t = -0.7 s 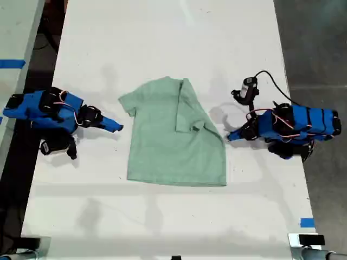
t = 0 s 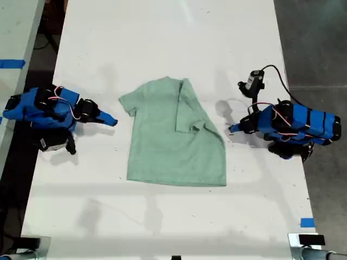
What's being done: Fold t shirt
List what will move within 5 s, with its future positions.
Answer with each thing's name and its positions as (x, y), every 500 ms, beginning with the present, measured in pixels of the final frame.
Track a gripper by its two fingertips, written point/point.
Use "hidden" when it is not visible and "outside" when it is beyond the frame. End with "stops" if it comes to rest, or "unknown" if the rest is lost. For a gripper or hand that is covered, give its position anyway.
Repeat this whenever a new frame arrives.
robot's left gripper: (116, 125)/(116, 125) (117, 103)/(120, 102) (124, 84)/(131, 84) (120, 94)/(127, 95) (125, 95)/(126, 95) (150, 95)/(150, 95) (169, 116)/(171, 117) (169, 119)/(175, 120) (121, 105)/(121, 105) (113, 135)/(114, 135) (115, 132)/(119, 131)

